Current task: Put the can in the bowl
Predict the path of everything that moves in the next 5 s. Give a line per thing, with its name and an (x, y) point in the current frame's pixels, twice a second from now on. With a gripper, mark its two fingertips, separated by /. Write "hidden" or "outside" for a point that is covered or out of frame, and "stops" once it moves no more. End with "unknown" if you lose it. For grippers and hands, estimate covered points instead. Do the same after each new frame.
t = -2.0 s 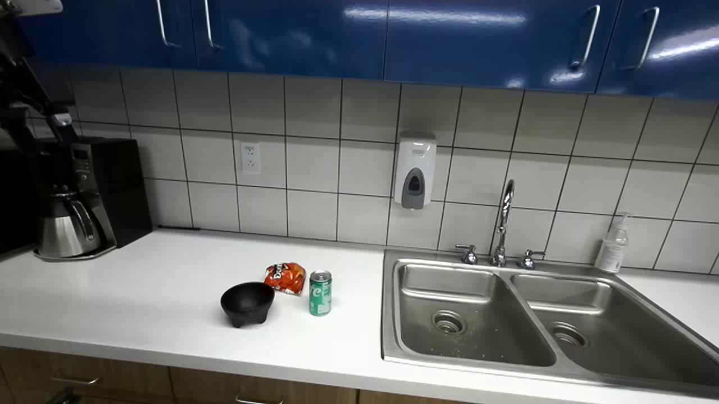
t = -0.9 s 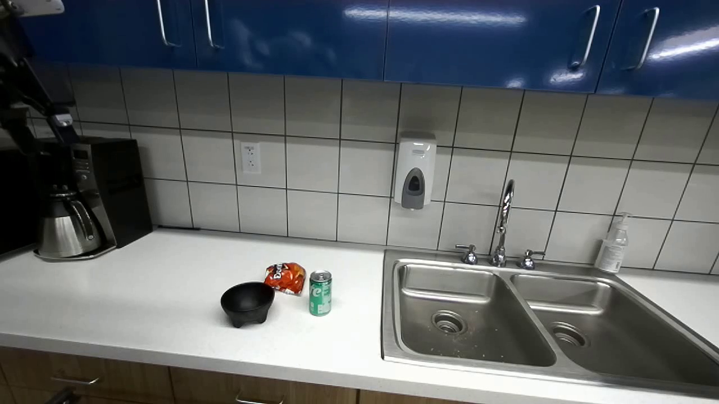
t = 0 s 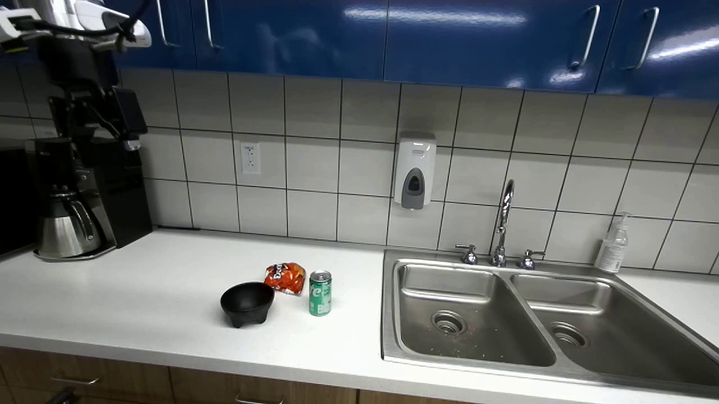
gripper: (135, 165)/(93, 166) (181, 174)/(133, 173) (220, 189)/(169, 186) (246, 206)/(198, 203) (268, 226)/(223, 222) (287, 243)/(245, 239) (303, 255)/(264, 251) (315, 268)/(278, 263) (324, 275)/(289, 270) (330, 280)/(296, 275) (335, 286)/(302, 281)

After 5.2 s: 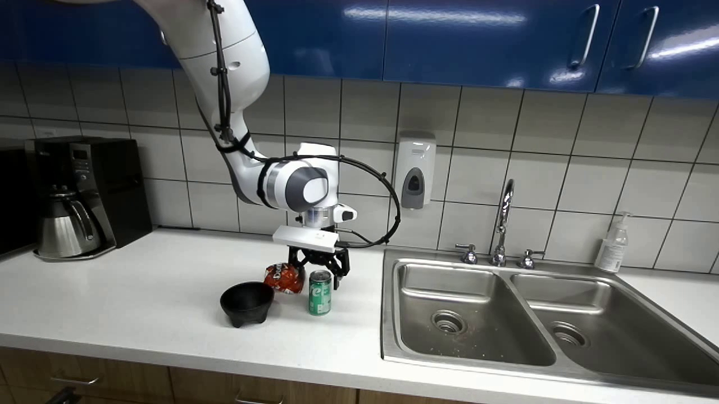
green soda can: (320, 293) (321, 293) (321, 293) (324, 292) (329, 292) (332, 284) (331, 276) (321, 269) (307, 267) (290, 266) (272, 264)
gripper: (335, 288)/(303, 283) (337, 291)/(306, 287) (335, 293)/(313, 290) (336, 292)/(315, 290) (341, 292)/(321, 289) (345, 287)/(324, 284) (344, 277)/(323, 274) (335, 271)/(313, 268) (321, 269)/(299, 265) (304, 266)/(281, 263) (286, 264)/(262, 261)

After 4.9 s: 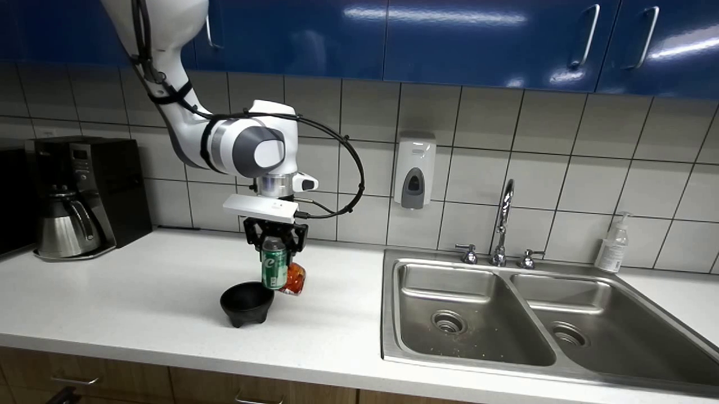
green soda can: (274, 264) (257, 267) (241, 270) (237, 277) (240, 285) (245, 293) (246, 299) stops
gripper: (288, 264)/(264, 261) (269, 265)/(244, 263) (255, 269)/(230, 268) (253, 275)/(227, 274) (256, 284)/(230, 284) (259, 291)/(233, 291) (269, 282)/(231, 283) (273, 271)/(237, 271) (273, 260)/(235, 260) (268, 253)/(227, 252) (264, 249)/(219, 248)

